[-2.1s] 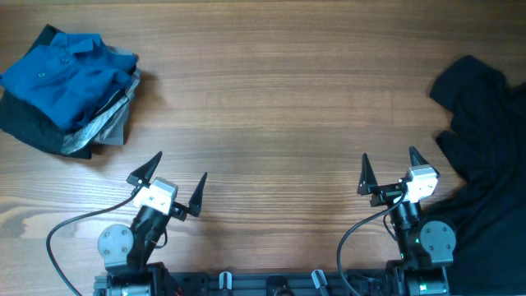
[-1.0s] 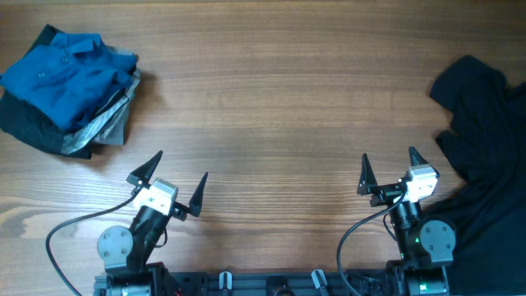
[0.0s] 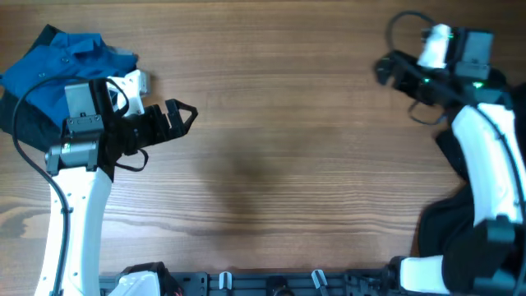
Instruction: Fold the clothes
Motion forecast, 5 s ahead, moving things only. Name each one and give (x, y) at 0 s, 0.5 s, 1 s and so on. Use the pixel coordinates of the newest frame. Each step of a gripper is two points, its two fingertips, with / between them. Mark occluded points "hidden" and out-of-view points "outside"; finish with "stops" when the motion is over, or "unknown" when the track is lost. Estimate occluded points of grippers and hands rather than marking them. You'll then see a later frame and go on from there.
black t-shirt: (489, 181) (489, 181) (391, 143) (336, 146) (340, 145) (364, 141) (337, 146) (310, 151) (294, 155) (288, 149) (281, 144)
robot's left gripper: (164, 121)/(195, 112) (166, 123)/(197, 113) (128, 108)/(160, 98) (176, 114)/(204, 112) (204, 120)/(230, 119) (199, 119)/(229, 119) (176, 107)/(215, 108) (175, 114)/(202, 114) (220, 123)/(220, 123) (200, 92)/(200, 92) (180, 75)/(188, 73)
robot's right gripper: (381, 66)/(414, 83) (435, 130)/(452, 144) (237, 139)/(238, 138) (381, 93)/(404, 104) (455, 143)/(457, 145) (445, 62)/(450, 68) (243, 98)/(243, 98) (306, 68)/(315, 69) (386, 114)/(386, 114) (388, 90)/(388, 90) (386, 77)/(401, 85)

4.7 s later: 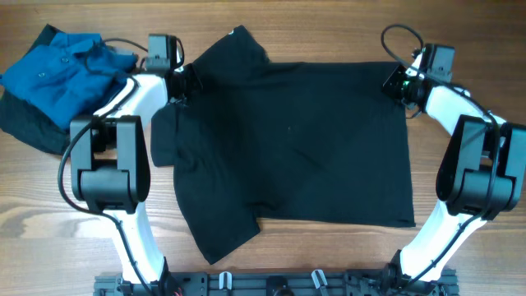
robot's left gripper: (194, 86)/(197, 84) (156, 101)/(171, 97) (165, 193)/(178, 187) (159, 179)/(178, 167) (169, 184)/(189, 177) (183, 181)/(183, 181) (168, 179)/(168, 179) (165, 177)/(165, 177) (164, 173)/(164, 173) (158, 191)/(181, 179) (160, 172)/(176, 165)
robot's right gripper: (382, 80)/(387, 84) (391, 93)/(411, 104) (383, 157)/(405, 176) (412, 157)/(432, 178) (413, 153)/(434, 174) (410, 151)/(430, 169) (385, 158)/(405, 165) (385, 172)/(397, 178) (391, 176)/(392, 176) stops

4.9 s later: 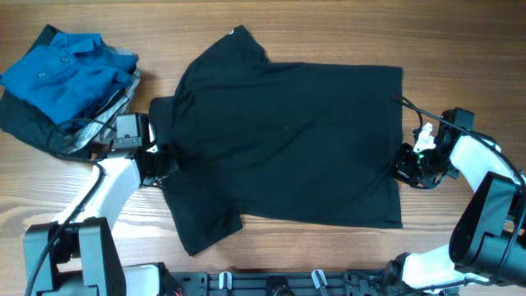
black t-shirt: (275, 143) (278, 142) (279, 141) (279, 141) (281, 119) (291, 112) (302, 109) (298, 109) (297, 110) (287, 116) (267, 128)
robot's left gripper: (159, 172)/(177, 163) (155, 183)/(189, 168) (173, 182)/(186, 177) (179, 176)/(180, 176) (130, 99)/(130, 99) (62, 85)/(62, 85) (174, 44)/(175, 44) (174, 67)/(203, 63) (200, 156)/(221, 150) (180, 183)/(180, 183) (169, 179)/(173, 177)
robot's right gripper: (390, 173)/(390, 173) (402, 167)/(403, 167) (403, 167)/(403, 167) (402, 168)/(403, 168) (447, 107)/(448, 107) (509, 88)/(509, 89) (449, 57)/(450, 57) (431, 74)/(452, 93) (410, 136)/(431, 152) (408, 138)/(431, 155) (377, 162)/(391, 170)

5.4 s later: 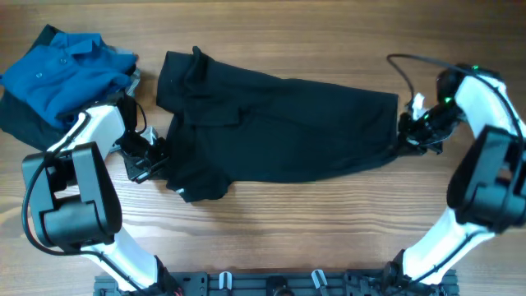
black t-shirt: (267, 128) (265, 125) (279, 109) (279, 107) (279, 107) (279, 107) (279, 106) (279, 104) (278, 103) (278, 101) (298, 104)
robot's left gripper: (171, 178)/(171, 178) (170, 169)/(170, 169) (195, 88)/(195, 88) (190, 64)/(190, 64) (190, 64)/(190, 64) (190, 67)/(190, 67) (189, 71)/(189, 71) (184, 70)/(184, 70) (187, 57)/(190, 56) (183, 94)/(202, 89) (170, 80)/(192, 76)
robot's right gripper: (393, 152)/(394, 152) (410, 152)/(410, 153) (410, 141)/(412, 143) (394, 136)/(410, 148) (378, 153)/(391, 163) (384, 157)/(391, 163) (388, 158)/(389, 158) (402, 116)/(402, 116) (407, 100)/(408, 101) (410, 122)/(438, 144) (376, 130)/(376, 130)

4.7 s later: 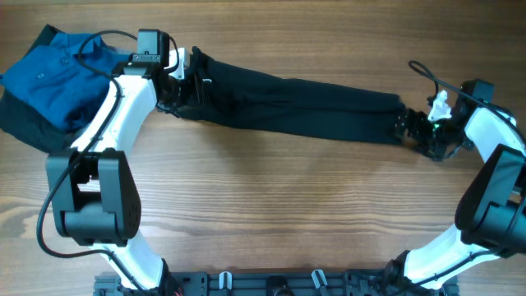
black t-shirt: (278, 101) (311, 106) (333, 109) (339, 109) (350, 111) (341, 113) stops
robot's left gripper: (189, 101)/(208, 97) (138, 65)/(167, 61) (128, 75)/(161, 69) (128, 75)/(161, 69) (129, 78)/(162, 73) (129, 79)/(162, 73) (129, 79)/(162, 73) (130, 82)/(163, 76) stops
robot's right gripper: (386, 130)/(412, 147) (402, 135)/(403, 136) (390, 80)/(391, 81) (416, 88)/(417, 88) (490, 104)/(491, 105) (392, 115)/(393, 115) (379, 115)/(413, 118) (376, 99)/(376, 99) (382, 113)/(400, 129) (382, 111)/(394, 125) (351, 81)/(362, 90)

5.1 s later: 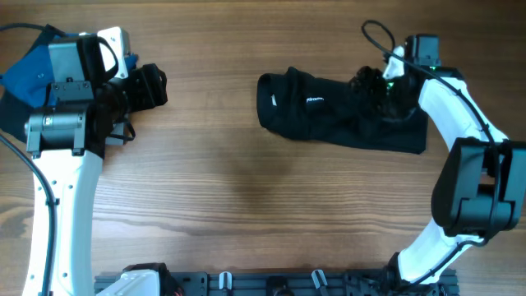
black t-shirt: (340, 113) (340, 113) (340, 113) (341, 112) (339, 113) (345, 111) (348, 111) (331, 113) (309, 115) (309, 118) (324, 121)
robot's left gripper: (130, 84)/(164, 77) (130, 84)/(165, 78) (130, 84)/(165, 78) (131, 85)/(165, 78) (130, 85)/(165, 79) (162, 94)/(196, 87) (262, 113)/(290, 116) (301, 124)/(317, 128) (243, 94)/(243, 94) (262, 103)/(262, 104) (191, 94)/(228, 102)
robot's right gripper: (345, 88)/(367, 104) (392, 106)/(408, 119) (394, 114)/(394, 114) (355, 72)/(367, 78) (350, 122)/(350, 122) (352, 115)/(374, 120) (376, 106)/(399, 116) (377, 108)/(399, 118) (381, 112)/(400, 120) (328, 125)/(333, 126) (328, 139)/(329, 139)

